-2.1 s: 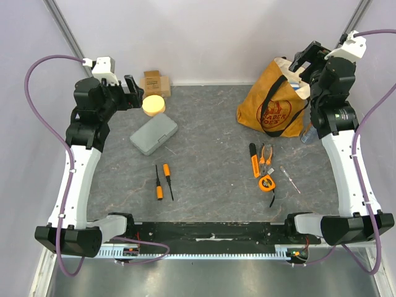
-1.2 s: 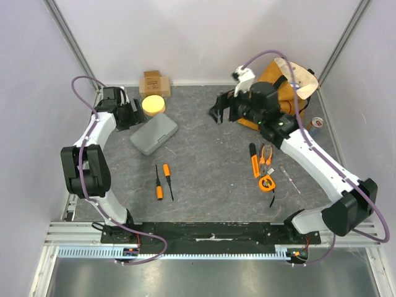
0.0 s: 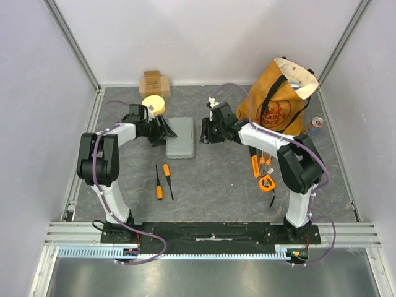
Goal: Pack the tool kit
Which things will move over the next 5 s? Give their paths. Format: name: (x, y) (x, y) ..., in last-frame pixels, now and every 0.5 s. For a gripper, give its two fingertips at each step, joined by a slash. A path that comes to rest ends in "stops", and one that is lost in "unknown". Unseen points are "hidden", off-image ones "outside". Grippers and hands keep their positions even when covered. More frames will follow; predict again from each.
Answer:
grey plastic tool case: (180, 137) (183, 137) (184, 137) (183, 137) (181, 137) (181, 137) (181, 137) (181, 137) (182, 137) (186, 136) (196, 133)
robot's left gripper: (167, 142)/(176, 136) (169, 143)/(177, 137) (170, 143)/(175, 139) (169, 143)/(174, 140) (167, 143)/(171, 141) (167, 143)/(171, 140) (167, 143)/(172, 141) (167, 143)/(172, 141) (167, 143)/(172, 141) (166, 144)/(174, 140) (172, 126)/(183, 120)
robot's right gripper: (201, 141)/(208, 140) (198, 134)/(203, 134) (196, 131)/(198, 131) (197, 131)/(199, 130) (224, 130)/(226, 130) (198, 127)/(208, 125) (193, 134)/(199, 133) (197, 132)/(202, 132) (196, 134)/(198, 133) (198, 133)/(198, 133) (207, 122)/(207, 122)

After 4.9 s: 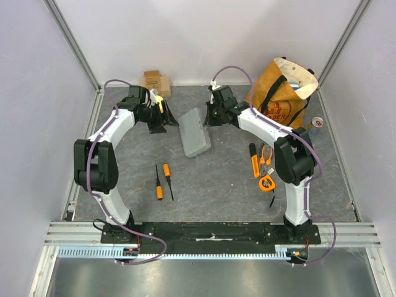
grey plastic tool case: (194, 132) (200, 134) (199, 137) (202, 139) stops
orange-handled pliers: (265, 159) (265, 159) (265, 159) (265, 159) (265, 159) (265, 159) (265, 159) (264, 156) (264, 151) (248, 124) (204, 128)
robot's left gripper: (167, 131)/(178, 125) (182, 130)/(193, 124) (179, 129)/(190, 122) (162, 141)/(175, 134) (148, 150)/(165, 142) (149, 150)/(165, 143) (152, 152)/(167, 145) (152, 153)/(166, 146) (152, 153)/(166, 146) (145, 147)/(160, 140) (142, 143)/(157, 136)
robot's right gripper: (206, 124)/(206, 124) (206, 123)/(206, 123) (210, 120)/(210, 120) (229, 130)/(229, 130) (225, 125)/(239, 125) (250, 139)/(260, 141) (271, 152)/(274, 154) (269, 153)/(270, 154) (269, 149)/(269, 149) (254, 118)/(254, 118) (206, 119)/(206, 119)

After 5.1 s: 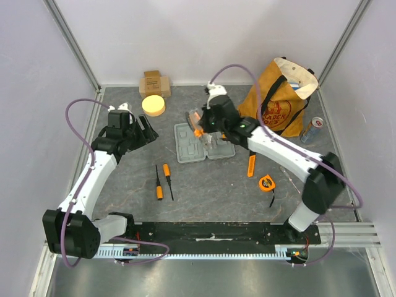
orange-handled pliers: (199, 129) (184, 142) stops
robot's left gripper: (142, 142)/(157, 135) (149, 143)/(163, 136) (153, 145)/(166, 138) (158, 144)/(171, 137) (163, 141)/(175, 134) (171, 135)/(180, 130) (176, 136)/(181, 134) (176, 137)/(180, 135) (172, 134)/(179, 131) (174, 135)/(178, 133) (175, 135)/(178, 134)
robot's right gripper: (202, 122)/(202, 122) (187, 135)/(187, 135) (188, 135)/(188, 135) (191, 136)/(191, 136) (188, 135)/(191, 135) (186, 133)/(194, 133) (188, 130)/(191, 130) (188, 134)/(189, 134) stops

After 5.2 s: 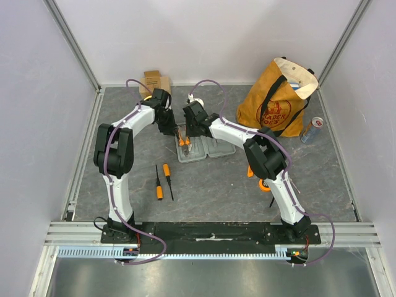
orange-handled screwdriver: (168, 179) (168, 179) (168, 179) (168, 179) (168, 179) (168, 179) (168, 179) (168, 179) (171, 178) (178, 163) (189, 143)
robot's left gripper: (176, 135)/(178, 135) (178, 135)/(178, 135) (179, 136)/(179, 136) (179, 136)/(179, 136) (177, 127)/(182, 125) (162, 135)/(169, 133) (154, 179)/(162, 176) (144, 178)/(152, 174) (136, 176)/(144, 172) (137, 174)/(145, 169) (146, 162)/(154, 158)
robot's right gripper: (188, 134)/(189, 134) (188, 134)/(188, 134) (188, 135)/(188, 135) (188, 134)/(189, 134) (194, 116)/(201, 116) (213, 126)/(221, 126) (205, 132)/(212, 131) (172, 165)/(182, 159) (165, 177)/(172, 173) (174, 161)/(175, 161) (194, 124)/(194, 123)

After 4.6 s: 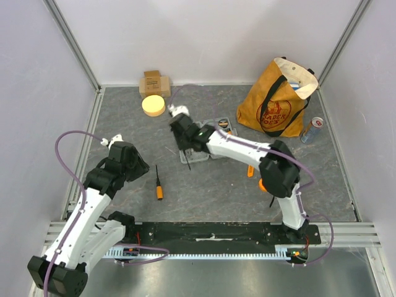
orange-handled screwdriver: (184, 150) (191, 140) (195, 135) (195, 135) (196, 136) stops
robot's left gripper: (140, 171)/(148, 166) (148, 159)/(156, 154) (150, 157)/(158, 153) (152, 155)/(160, 151) (155, 149)/(163, 145) (160, 145)/(167, 141) (174, 135)/(180, 132) (195, 131)/(197, 130) stops
robot's right gripper: (182, 143)/(182, 143) (193, 128)/(194, 127) (195, 129)/(195, 129) (193, 130)/(196, 130) (194, 132)/(196, 131) (193, 135)/(197, 134) (195, 126)/(200, 125) (199, 146)/(201, 146) (197, 151)/(198, 151) stops

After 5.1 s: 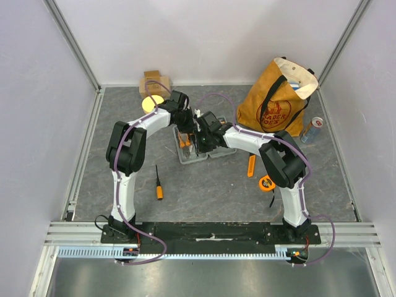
orange-handled screwdriver: (158, 185) (158, 185) (158, 185) (158, 185) (158, 185) (158, 185) (158, 185) (158, 185) (158, 185) (154, 185) (149, 188)
robot's left gripper: (196, 133)/(196, 133) (195, 132)/(195, 132) (189, 133)/(192, 132) (185, 125)/(188, 124) (185, 133)/(186, 132) (185, 132)/(187, 132) (187, 131)/(188, 131) (180, 115)/(185, 114) (124, 108)/(136, 100) (114, 124)/(127, 116) (114, 129)/(127, 121)
robot's right gripper: (198, 152)/(198, 152) (199, 152)/(199, 152) (200, 150)/(201, 150) (201, 150)/(201, 150) (201, 150)/(201, 150) (200, 150)/(200, 150) (200, 150)/(200, 150) (193, 135)/(197, 135) (157, 177)/(169, 167) (157, 196)/(166, 189) (160, 193)/(162, 192)

